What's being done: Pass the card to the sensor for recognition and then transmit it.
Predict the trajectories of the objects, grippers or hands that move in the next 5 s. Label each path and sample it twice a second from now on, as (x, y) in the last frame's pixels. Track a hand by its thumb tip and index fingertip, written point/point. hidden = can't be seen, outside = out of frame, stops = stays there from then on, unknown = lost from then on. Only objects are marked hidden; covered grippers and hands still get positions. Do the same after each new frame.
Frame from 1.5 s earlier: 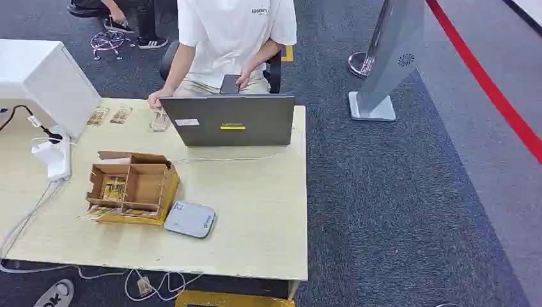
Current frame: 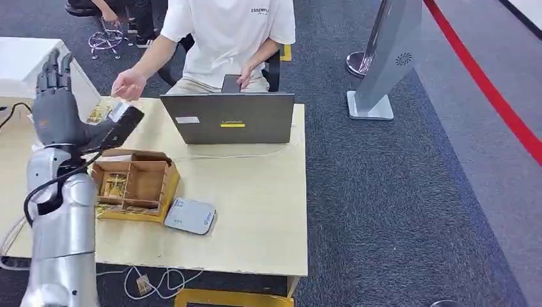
pale picture card: (121, 92) (134, 94) (148, 95) (162, 99) (177, 119) (193, 159) (190, 170) hidden hidden hidden hidden
robot hand: (115, 120)/(69, 53) (131, 112)/(102, 68) (146, 104)/(134, 82) (162, 101)/(158, 92) (176, 121)/(173, 112) (194, 164)/(193, 155) (193, 175)/(193, 166) (194, 195)/(197, 183) (193, 201)/(197, 188) (191, 205)/(196, 191) (188, 211)/(193, 199)
human hand on the left: (118, 86)/(113, 93) (133, 87)/(128, 93) (148, 88)/(142, 92) (158, 59)/(164, 68) (168, 84)/(164, 89) (171, 97)/(166, 101) (172, 100)/(167, 103) (172, 100)/(167, 103) (172, 100)/(167, 103) (167, 95)/(163, 100) (154, 83)/(154, 90)

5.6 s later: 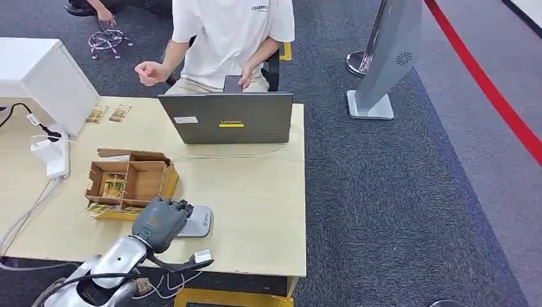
pale picture card: hidden (197, 199) (197, 120) (189, 76) (178, 61) (153, 105) (147, 117) stops
robot hand: (185, 220)/(191, 208) (194, 203)/(198, 190) (195, 128)/(196, 117) (193, 82)/(191, 70) (198, 90)/(199, 58) (203, 105)/(206, 51) (198, 148)/(206, 96) (190, 199)/(204, 155) (173, 222)/(183, 179) (158, 213)/(161, 167) (154, 223)/(161, 177)
human hand on the left: (138, 68)/(142, 78) (152, 98)/(151, 106) (146, 96)/(140, 101) (168, 70)/(159, 74) (168, 60)/(161, 65) (144, 96)/(140, 100) (139, 107)/(136, 110) (141, 109)/(136, 111) stops

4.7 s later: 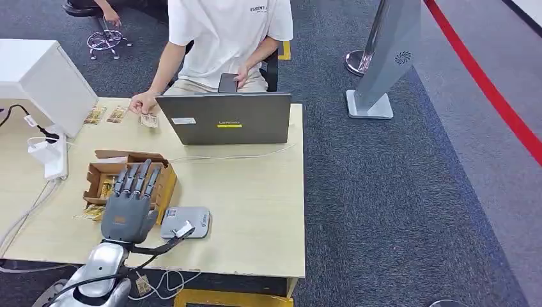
pale picture card: (148, 119) (149, 118) (149, 116) (149, 115) (152, 118) (154, 121) (155, 124) (158, 126) (162, 123) stops
robot hand: (156, 212)/(159, 167) (153, 231)/(162, 184) (147, 227)/(151, 181) (147, 219)/(149, 170) (145, 214)/(147, 165) (143, 211)/(145, 163) (142, 219)/(144, 171) (140, 222)/(141, 174) (138, 219)/(138, 171) (134, 217)/(133, 168) (133, 214)/(132, 185)
human hand on the left: (144, 111)/(137, 113) (144, 110)/(138, 113) (145, 111)/(139, 112) (145, 111)/(139, 113) (145, 113)/(140, 114) (145, 113)/(141, 116) (145, 112)/(141, 116) (148, 113)/(147, 118) (149, 112)/(156, 119) (147, 109)/(147, 114) (204, 49)/(207, 51)

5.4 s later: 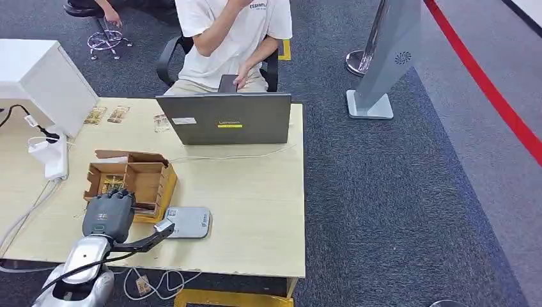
yellow picture card: (139, 211) (138, 209) (143, 201) (158, 189) (171, 129) hidden hidden hidden hidden (118, 118) (105, 116)
robot hand: (132, 212)/(131, 198) (130, 212)/(130, 200) (140, 205)/(141, 193) (153, 198)/(156, 185) (163, 139)/(165, 124) (166, 87)/(164, 62) (171, 93)/(168, 50) (176, 98)/(172, 39) (161, 102)/(155, 43) (100, 114)/(86, 58) outside
human hand on the left: (251, 0)/(256, 0) outside outside outside (160, 33)/(171, 53) (148, 53)/(158, 79) (153, 72)/(154, 88) (158, 91)/(150, 97) (145, 103)/(138, 107) (123, 109)/(118, 111) (105, 104)/(98, 107)

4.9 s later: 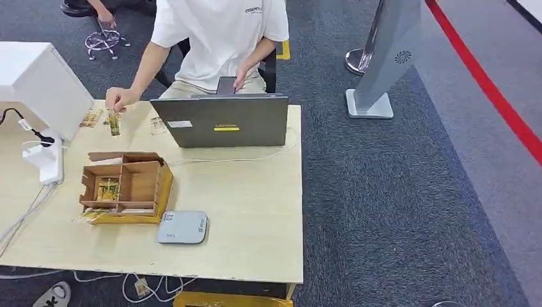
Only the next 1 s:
yellow picture card: (113, 123) (118, 166) (138, 208)
human hand on the left: (117, 109)/(110, 110) (109, 158)/(104, 165) (123, 165)/(122, 178)

